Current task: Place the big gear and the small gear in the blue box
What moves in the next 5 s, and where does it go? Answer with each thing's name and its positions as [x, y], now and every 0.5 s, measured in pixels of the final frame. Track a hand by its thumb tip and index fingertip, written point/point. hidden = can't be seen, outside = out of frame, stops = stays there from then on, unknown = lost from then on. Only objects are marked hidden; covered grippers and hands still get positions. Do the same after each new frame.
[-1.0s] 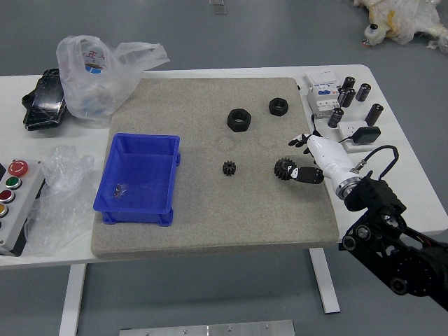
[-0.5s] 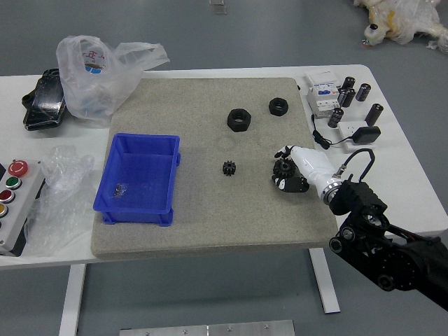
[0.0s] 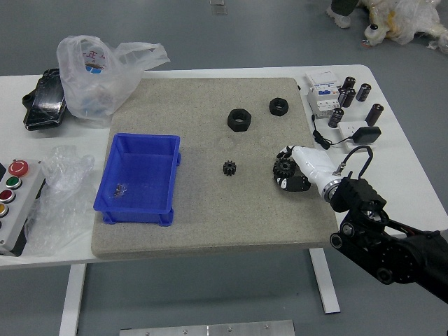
big black gear: [283, 169] [280, 165] [189, 139] [150, 167] [162, 168] [160, 160] [160, 160] [160, 160] [160, 160] [160, 160] hidden
small black gear: [229, 168] [229, 168] [229, 168] hidden hidden [229, 168] [229, 169] [230, 170] [212, 160] [167, 153] [147, 167]
white and black robot hand: [274, 177]/[277, 157] [273, 174]/[272, 155] [184, 153]/[177, 129] [153, 183]/[137, 157] [150, 178]/[125, 133] [205, 159]/[199, 118] [224, 184]/[219, 158] [227, 175]/[224, 166] [210, 165]/[205, 157] [166, 159]/[158, 148] [158, 158]/[147, 141]

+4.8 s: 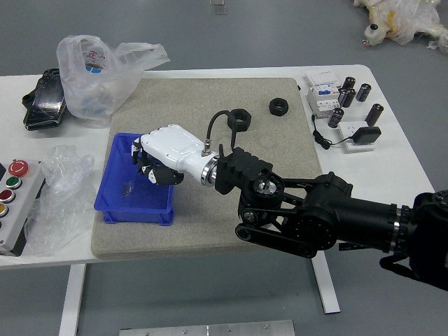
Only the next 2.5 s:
small black gear: [143, 163] [154, 174] [158, 178] stops
white and black robot hand: [144, 170]/[134, 157] [178, 140]/[168, 117] [230, 126]/[225, 104] [264, 130]/[262, 114] [283, 133]/[281, 120] [286, 140]/[282, 121]

